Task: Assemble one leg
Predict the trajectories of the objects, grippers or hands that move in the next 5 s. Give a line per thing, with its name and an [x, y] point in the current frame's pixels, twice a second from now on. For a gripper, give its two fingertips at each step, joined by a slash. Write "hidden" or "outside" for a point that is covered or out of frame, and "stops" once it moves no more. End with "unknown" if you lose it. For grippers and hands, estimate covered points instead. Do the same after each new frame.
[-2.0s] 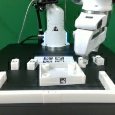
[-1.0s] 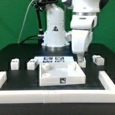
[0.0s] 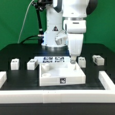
white square tabletop: [62, 73] [62, 73] [62, 73] [62, 73] [63, 74] [64, 74] [70, 77] [76, 79] [80, 82] [80, 83] [80, 83]
gripper: [73, 63]/[72, 58] [68, 62]/[66, 57] [63, 67]/[60, 62] [63, 70]/[61, 65] [62, 67]/[62, 67] [62, 67]/[62, 67] [70, 70]/[69, 69] [78, 73]/[78, 72] [79, 74]/[79, 74] [79, 75]/[79, 75] [80, 77]/[78, 73]

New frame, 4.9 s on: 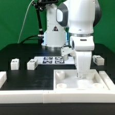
gripper: [80, 77]/[78, 73] [80, 79]/[78, 72] [80, 73]/[77, 66] [80, 59]/[78, 54] [76, 59]/[82, 55] [81, 58]/[94, 56] [86, 57]/[101, 56] [92, 56]/[106, 55] [91, 57]/[105, 56] [92, 55]/[105, 54] [91, 59]/[103, 59]

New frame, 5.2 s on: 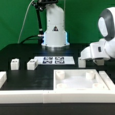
white table leg with tags: [98, 60] [97, 60] [96, 60] [95, 57] [96, 48] [96, 48] [96, 47] [97, 49] [97, 50] [98, 53] [98, 58]
gripper: [91, 60]/[104, 59] [92, 60]/[100, 60] [94, 60]/[99, 60] [93, 56]/[98, 56] [93, 48]/[98, 47] [91, 50]/[97, 50] [93, 48]/[99, 47] [93, 48]/[100, 47] [92, 49]/[99, 48] [94, 53]/[101, 52] [93, 58]/[101, 57]

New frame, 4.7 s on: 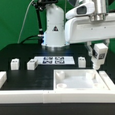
white table leg with tags: [100, 56] [96, 60] [98, 66] [99, 70] [99, 75] [99, 76] stops
gripper: [94, 56]/[102, 55] [91, 59]/[99, 58] [92, 64]/[101, 63] [93, 70]/[102, 69] [93, 75]/[101, 74] [92, 75]/[104, 73] [89, 76]/[107, 73] [89, 66]/[108, 64] [91, 68]/[109, 64] [92, 69]/[111, 64] [90, 70]/[109, 66]

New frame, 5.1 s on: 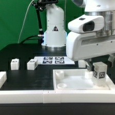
white square tabletop: [80, 83] [80, 83] [82, 82] [83, 82] stops
gripper: [92, 71]/[108, 67] [96, 70]/[104, 68] [95, 69]/[105, 69] [96, 68]/[105, 70] [93, 68]/[110, 70] [92, 71]/[113, 69] [95, 72]/[110, 69] [99, 71]/[107, 70] [96, 71]/[106, 72] [95, 71]/[104, 73] [92, 70]/[113, 73]

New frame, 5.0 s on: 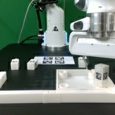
gripper: [92, 70]/[113, 73] [93, 71]/[114, 70] [94, 73]/[113, 70] [99, 72]/[108, 71] [95, 72]/[105, 73] [93, 72]/[102, 74] [91, 71]/[108, 74] [92, 72]/[114, 72] [93, 74]/[112, 72] [98, 74]/[107, 72] [97, 73]/[107, 73]

